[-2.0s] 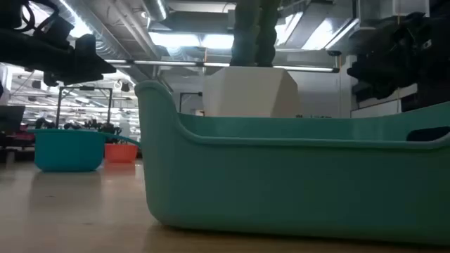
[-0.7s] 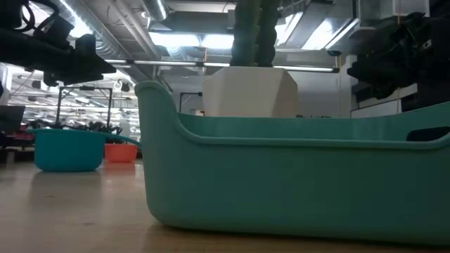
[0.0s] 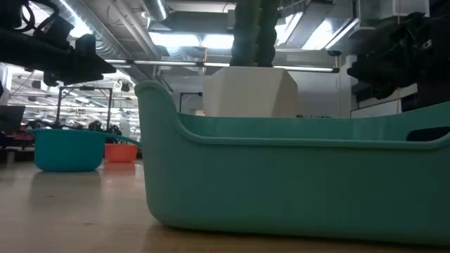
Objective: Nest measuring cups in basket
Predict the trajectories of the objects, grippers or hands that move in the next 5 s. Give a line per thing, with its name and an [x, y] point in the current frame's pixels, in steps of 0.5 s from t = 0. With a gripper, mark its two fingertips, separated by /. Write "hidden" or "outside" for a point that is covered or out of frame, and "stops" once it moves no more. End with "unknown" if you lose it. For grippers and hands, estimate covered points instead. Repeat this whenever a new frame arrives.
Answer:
teal measuring cup: [72, 149] [72, 149] [72, 149] [72, 149] [72, 149] [72, 149] [72, 149] [72, 149] [71, 149] [72, 145] [79, 106]
left gripper: [116, 70]/[112, 69] [116, 70]/[109, 72] [118, 61]/[108, 69] [124, 37]/[120, 50] [94, 96]/[91, 93] [82, 122]/[83, 118] [73, 143]/[75, 137] [67, 154]/[71, 147] [69, 153]/[71, 149] [72, 146]/[74, 144] [76, 104]/[78, 103]

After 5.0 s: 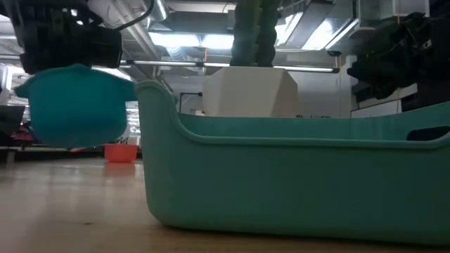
teal measuring cup: [79, 106] [91, 138] [90, 143] [90, 149] [89, 152] [89, 152] [89, 152] [89, 152] [85, 152] [55, 140] [55, 134]
left gripper: [76, 104]/[78, 103] [86, 135]/[89, 132] [98, 127]/[97, 125] [109, 119]/[105, 117] [115, 107]/[109, 105] [111, 88]/[107, 85] [78, 97]/[80, 94] [55, 131]/[66, 128] [59, 149]/[67, 147] [66, 141]/[70, 140] [89, 135]/[96, 134]
right gripper: [347, 72]/[351, 69] [347, 72]/[351, 69] [346, 70]/[350, 67] [345, 68]/[349, 65] [345, 67]/[348, 63] outside [340, 8]/[350, 1] [340, 9]/[349, 1] [340, 11]/[348, 1] [339, 13]/[347, 2] [338, 15]/[346, 4]

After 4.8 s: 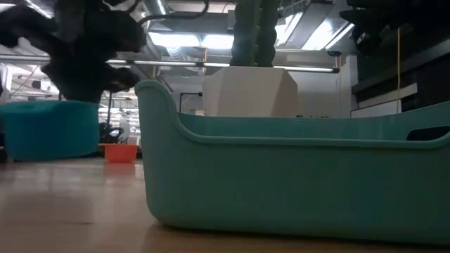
teal measuring cup: [49, 130] [65, 139] [80, 149] stops
left gripper: [83, 134]/[88, 132] [98, 138]/[108, 136] [112, 142]/[128, 139] [125, 114]/[137, 111] [137, 77]/[143, 75] [142, 63]/[146, 61] [143, 64]/[147, 61] [143, 64]/[147, 61] [143, 64]/[147, 61] [143, 64]/[147, 61] [142, 60]/[146, 57]
right gripper: [339, 14]/[347, 3] [337, 17]/[344, 5] [335, 20]/[342, 8] [340, 28]/[346, 16] [346, 36]/[352, 25] [364, 68]/[369, 62] [387, 110]/[390, 111] [387, 129]/[392, 132] [386, 146]/[392, 150] [385, 155]/[390, 158] [385, 141]/[389, 143]

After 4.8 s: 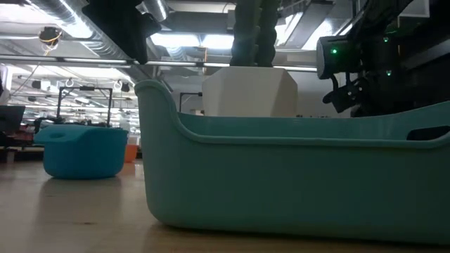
left gripper: [143, 64]/[147, 61] [141, 54]/[144, 51] [138, 44]/[142, 41] outside outside outside outside outside outside outside outside
right gripper: [384, 161]/[388, 163] [387, 111]/[391, 113] [390, 61]/[394, 63] outside outside outside outside outside outside outside outside

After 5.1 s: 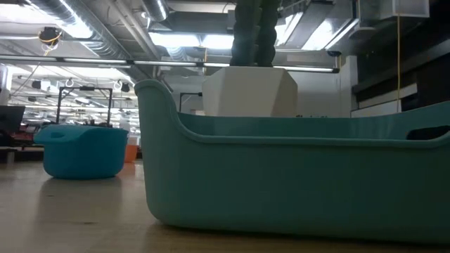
yellow measuring cup: hidden hidden hidden hidden hidden hidden hidden [141, 9] [105, 53] [95, 84] [96, 101]
left gripper: outside outside outside outside outside outside outside outside [75, 18]/[79, 10] [68, 54]/[72, 44] [70, 73]/[75, 64]

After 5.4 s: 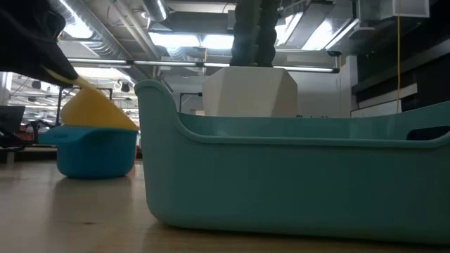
yellow measuring cup: [96, 117] [94, 126] [92, 135] [91, 141] stops
left gripper: [73, 86]/[78, 77] [58, 91]/[67, 75] [42, 97]/[56, 74] [33, 100]/[49, 73] outside [180, 49]/[184, 41] [194, 88]/[199, 81] [205, 128]/[214, 121] [209, 132]/[217, 126] [213, 136]/[219, 131] [217, 141]/[222, 136]

